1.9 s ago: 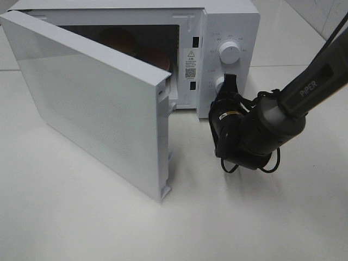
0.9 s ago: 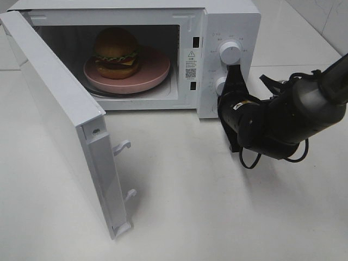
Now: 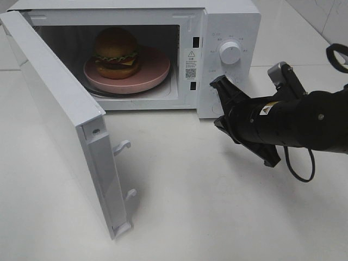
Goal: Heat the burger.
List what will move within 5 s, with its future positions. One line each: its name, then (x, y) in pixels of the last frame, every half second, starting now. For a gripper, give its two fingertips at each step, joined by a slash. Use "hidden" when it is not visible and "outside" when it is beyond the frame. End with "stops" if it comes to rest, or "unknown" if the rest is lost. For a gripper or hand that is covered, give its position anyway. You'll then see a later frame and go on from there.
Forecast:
right gripper: (219, 120)/(215, 124) (222, 138)/(217, 142) (226, 155)/(220, 158) (230, 142)/(226, 146) (235, 132)/(230, 141) (239, 122)/(233, 135) (196, 103)/(194, 124) (168, 84)/(166, 111) (149, 71)/(145, 103) (139, 67)/(135, 99) (141, 73)/(137, 95)

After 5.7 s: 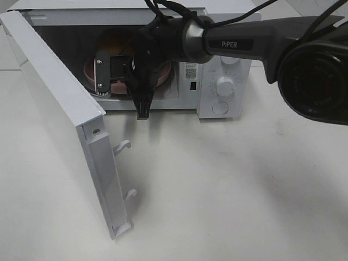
pink plate: (128, 70) (129, 73) (129, 82) (131, 88) (138, 92) (155, 101) (175, 114) (214, 132) (260, 146) (306, 127) (345, 120)
burger: (117, 53) (118, 56) (116, 66) (115, 75) (120, 77) (136, 81) (157, 91) (192, 108) (237, 116) (289, 97) (334, 89)
right gripper: (142, 80)/(140, 90) (145, 83)/(143, 91) (148, 90)/(146, 97) (153, 96)/(151, 103) (163, 102)/(161, 109) (181, 119)/(181, 125) (202, 142)/(206, 148) (244, 165)/(249, 172) (288, 183)/(294, 192) (320, 164)/(324, 173) (347, 155)/(347, 163)

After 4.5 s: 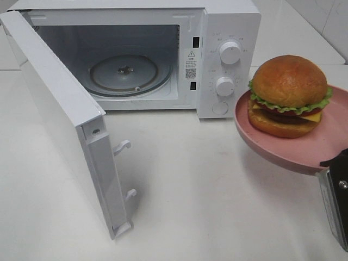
pink plate: (306, 127) (345, 120) (347, 119) hidden hidden hidden hidden hidden (347, 175) stops
burger: (289, 97) (334, 89) hidden hidden hidden hidden hidden hidden hidden hidden hidden
right gripper: (320, 164)/(324, 173) (347, 155)/(347, 163) outside outside (347, 178)/(347, 185) (347, 188)/(347, 195) (344, 186)/(344, 195) (347, 179)/(335, 193) (346, 170)/(326, 189) (345, 173)/(328, 191) (347, 188)/(338, 201)

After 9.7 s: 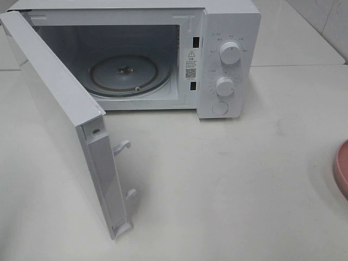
white microwave door: (63, 113) (63, 113) (63, 113) (63, 113) (63, 113) (68, 111) (83, 100) (105, 76) (110, 68) stops
left gripper: outside outside outside outside outside (23, 92)/(27, 95) (59, 88)/(64, 91) (94, 63)/(99, 65) (124, 56)/(129, 58) (148, 54)/(153, 56) (146, 64)/(151, 65)

